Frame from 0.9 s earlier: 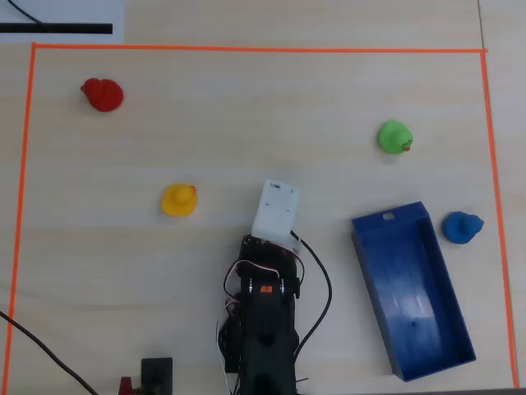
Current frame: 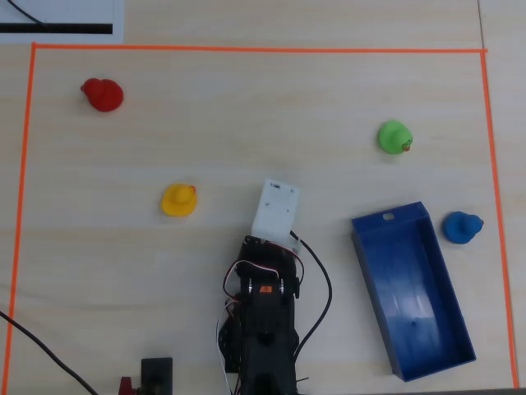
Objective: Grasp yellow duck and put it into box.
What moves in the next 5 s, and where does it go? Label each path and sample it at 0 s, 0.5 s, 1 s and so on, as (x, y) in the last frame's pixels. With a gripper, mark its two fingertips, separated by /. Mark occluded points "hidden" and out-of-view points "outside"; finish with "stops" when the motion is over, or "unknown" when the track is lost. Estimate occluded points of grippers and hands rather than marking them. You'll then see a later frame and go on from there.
yellow rubber duck: (179, 200) (179, 200) (179, 200) (179, 200) (179, 200) hidden (179, 200) (178, 200) (186, 201) (266, 161) (429, 202)
gripper: (264, 243)/(262, 243) (264, 243)/(256, 240) (253, 231)/(211, 221) (233, 215)/(184, 208) (194, 221)/(146, 217) (195, 201)/(149, 192) (206, 199)/(162, 189) (206, 203)/(165, 193) (198, 205)/(191, 203) (258, 162)/(253, 160) (432, 202)/(429, 197)

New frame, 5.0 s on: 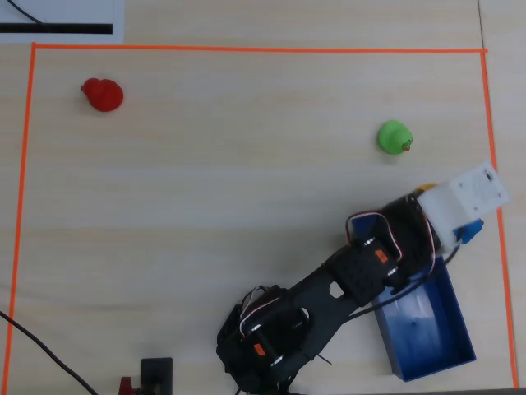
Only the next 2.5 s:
yellow rubber duck: (429, 202) (425, 263) (420, 266) stops
gripper: (432, 202)/(429, 197) (442, 259)/(439, 254) (423, 277)/(420, 272) (428, 274)/(413, 248) (376, 199)/(375, 198) (279, 206)/(279, 206)

